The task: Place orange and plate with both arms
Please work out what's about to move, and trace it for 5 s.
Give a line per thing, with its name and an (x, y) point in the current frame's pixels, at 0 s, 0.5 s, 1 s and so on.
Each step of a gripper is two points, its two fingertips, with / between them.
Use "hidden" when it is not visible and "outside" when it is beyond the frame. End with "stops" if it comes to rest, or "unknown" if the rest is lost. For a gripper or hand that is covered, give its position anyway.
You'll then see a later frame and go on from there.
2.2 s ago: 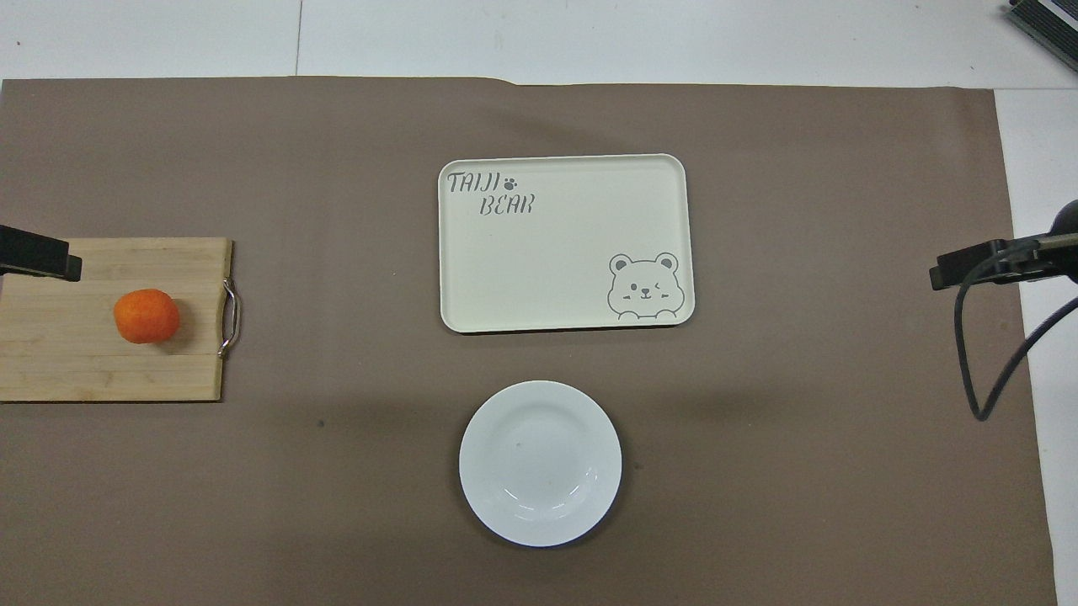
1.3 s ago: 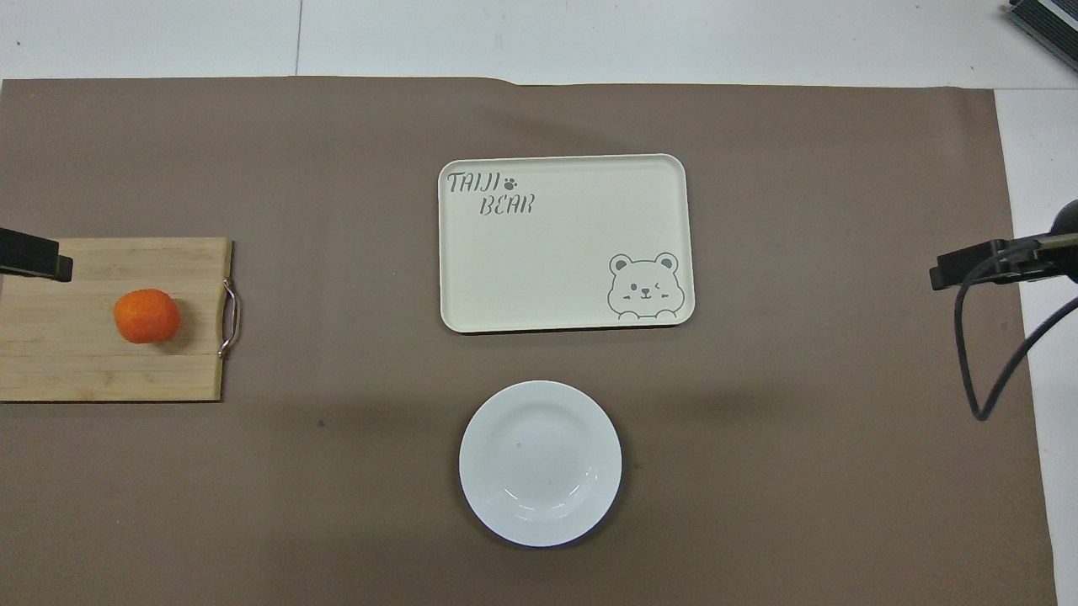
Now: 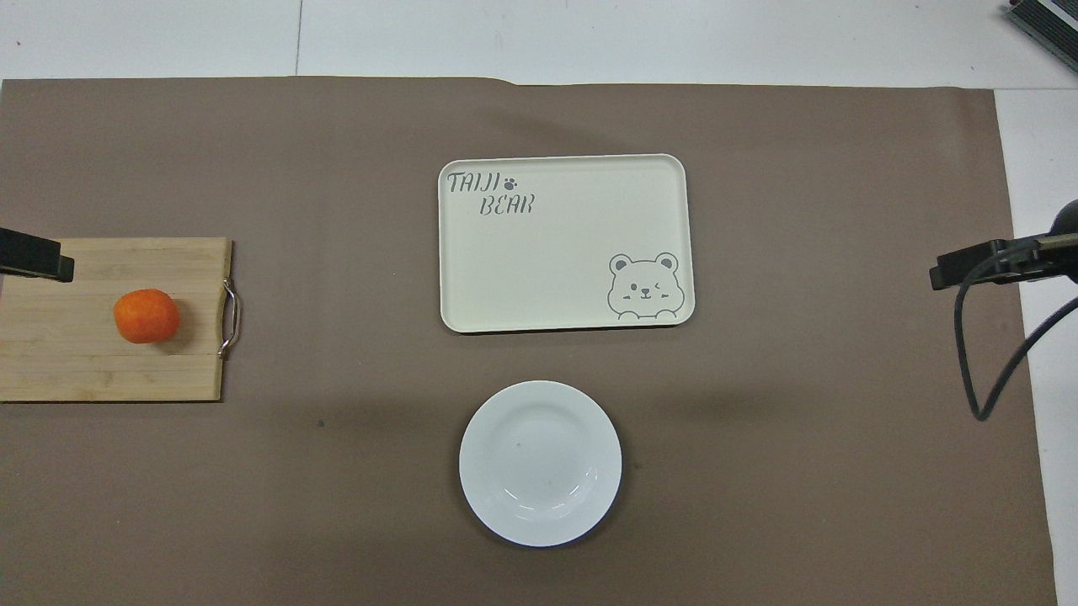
orange: (147, 316) (147, 316) (147, 316) (147, 316) (147, 316) (147, 316) (147, 316) (147, 315) (164, 293) (261, 297) (409, 369)
robot's left gripper: (58, 268)/outside (57, 264)/outside (62, 240)/outside (103, 249)/(25, 235) (123, 265)/(50, 249) (148, 283)/(84, 272) (162, 303)/(100, 294) (170, 307)/(118, 300) (177, 278)/(121, 266) (302, 288)/(244, 274) (443, 355)/(386, 341)

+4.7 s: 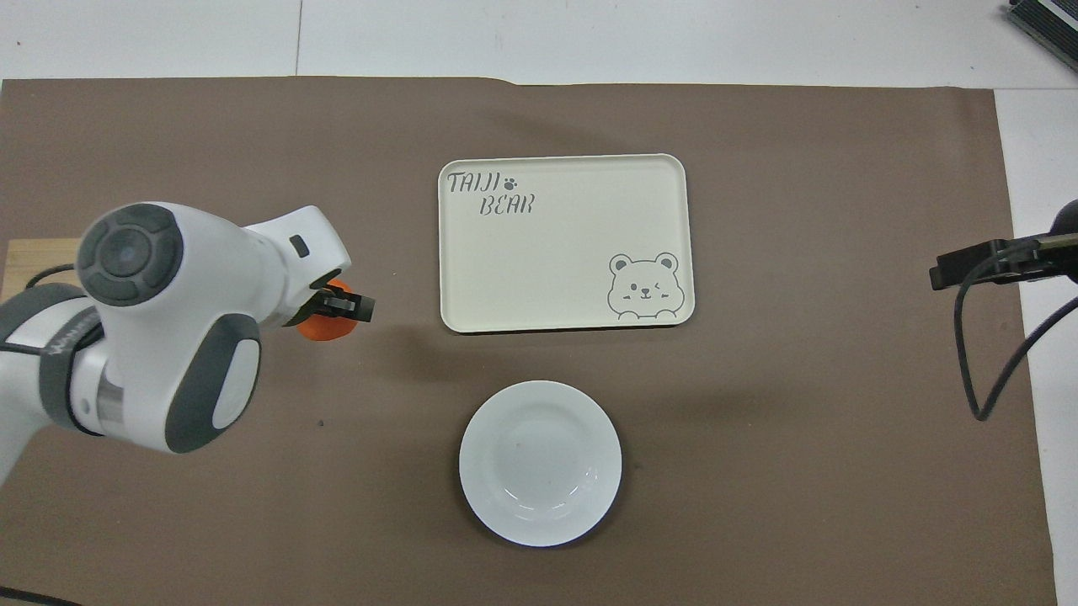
orange: (325, 310) (451, 399) hidden (544, 488) (545, 497) stops
robot's left gripper: (363, 307)/(305, 293) (499, 409)/(444, 395) (567, 469)/(515, 459) (582, 452)/(519, 443) (507, 358)/(438, 349) (324, 260)/(241, 246) (150, 275)/(53, 256) (79, 307)/outside (71, 311)/outside stops
robot's right gripper: (1026, 271)/(938, 278) (1026, 271)/(938, 278) (1026, 271)/(938, 278) (1026, 271)/(938, 278) (1026, 271)/(938, 278) (982, 286)/(899, 296) (808, 336)/(743, 349) (703, 390)/(647, 398) (680, 403)/(629, 410) (630, 416)/(583, 422) (599, 437)/(568, 442)

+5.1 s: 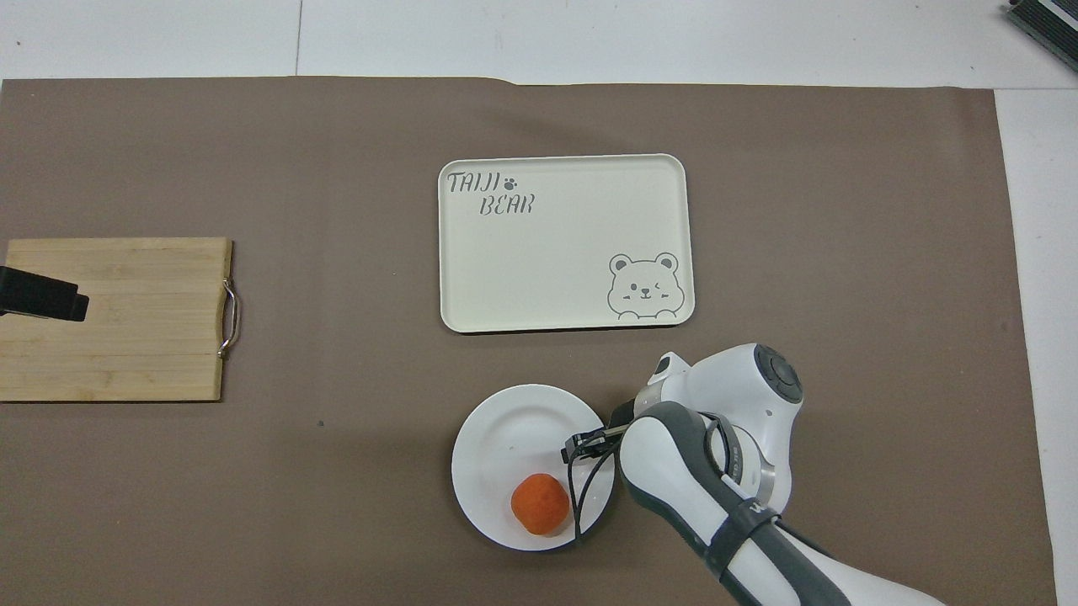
orange: (541, 503) (510, 497) (508, 451) (519, 390) (566, 327) (575, 279) (578, 273) stops
white plate: (532, 466) (529, 471) (537, 451) (523, 411) (532, 338) (547, 273) (554, 254) stops
robot's right gripper: (583, 452)/(563, 455) (579, 463)/(573, 464) (587, 447)/(583, 448) (576, 415)/(572, 414) (583, 349)/(579, 348) (598, 285)/(595, 283) (598, 270)/(595, 268) (612, 260)/(600, 254) (679, 234)/(639, 222) (787, 211)/(731, 215) (926, 219)/(855, 232)

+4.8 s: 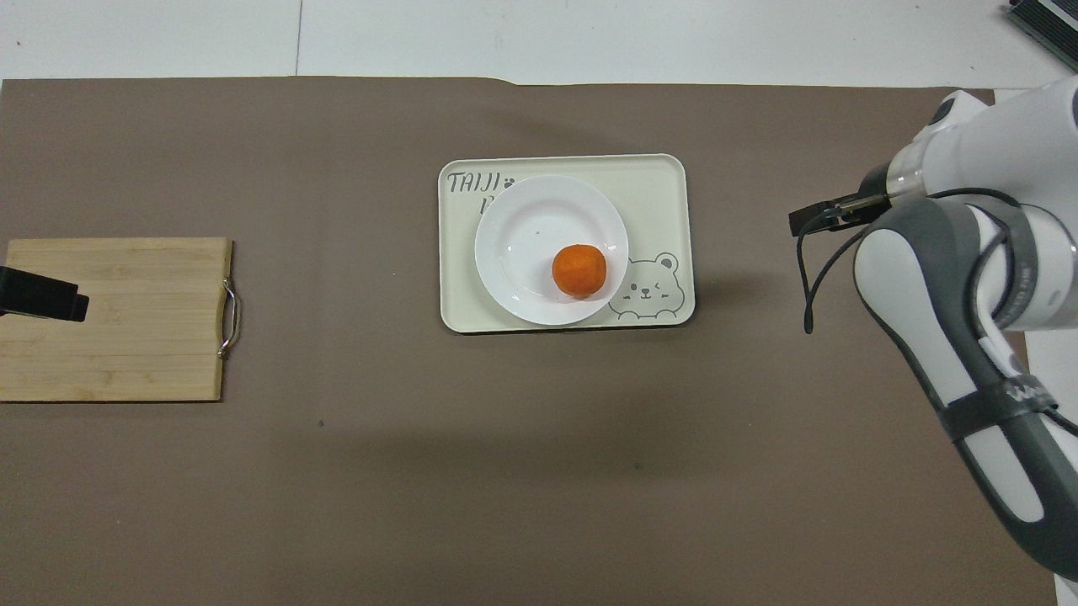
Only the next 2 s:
robot's right gripper: (859, 214)/(795, 227) (981, 239)/(903, 249) (1023, 272)/(937, 282) stops

